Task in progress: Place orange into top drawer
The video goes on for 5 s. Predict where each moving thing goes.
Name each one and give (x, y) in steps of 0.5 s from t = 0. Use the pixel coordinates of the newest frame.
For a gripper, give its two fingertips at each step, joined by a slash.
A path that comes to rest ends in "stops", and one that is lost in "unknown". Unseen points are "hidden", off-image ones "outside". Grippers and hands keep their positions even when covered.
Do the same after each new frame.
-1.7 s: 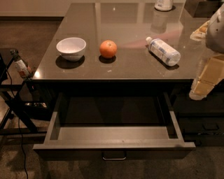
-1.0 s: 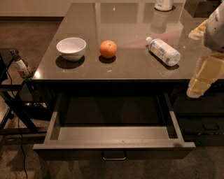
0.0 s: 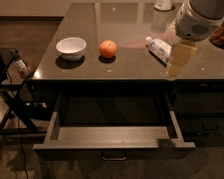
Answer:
robot gripper: (170, 78)/(170, 28) (158, 71)/(159, 24) (146, 64)/(147, 21) (139, 61)/(139, 20) (132, 58)/(132, 19) (125, 55)/(124, 19) (117, 52)/(117, 18) (110, 50)/(111, 19) (109, 54)/(110, 24) (109, 58)/(110, 30) (109, 62)/(111, 35)

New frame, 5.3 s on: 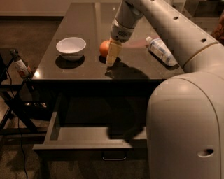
orange: (108, 49) (106, 53) (106, 53) (106, 53) (106, 54) (107, 56) (113, 59) (127, 74) (134, 83) (135, 92) (135, 101)
robot gripper: (110, 65)/(111, 38) (109, 62)/(109, 46) (109, 62)/(109, 46) (109, 62)/(109, 46) (108, 63)/(109, 46) (110, 66)/(111, 47) (116, 70)/(117, 50) (131, 85)/(131, 63) (138, 95)/(138, 72) (138, 104)/(138, 82) (139, 112)/(139, 92)

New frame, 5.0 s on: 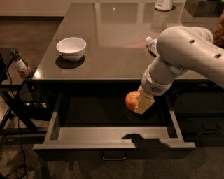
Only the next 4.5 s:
orange: (135, 101) (134, 106) (133, 110) (132, 114) (131, 118) (131, 121) (132, 123) (132, 123) stops
robot gripper: (139, 112)/(139, 92) (137, 116)/(138, 96) (136, 120)/(136, 101) (134, 124)/(135, 106) (133, 127)/(134, 109) (133, 130)/(134, 113) (134, 133)/(135, 116) (134, 133)/(135, 115) (134, 132)/(135, 114) (134, 131)/(135, 113)

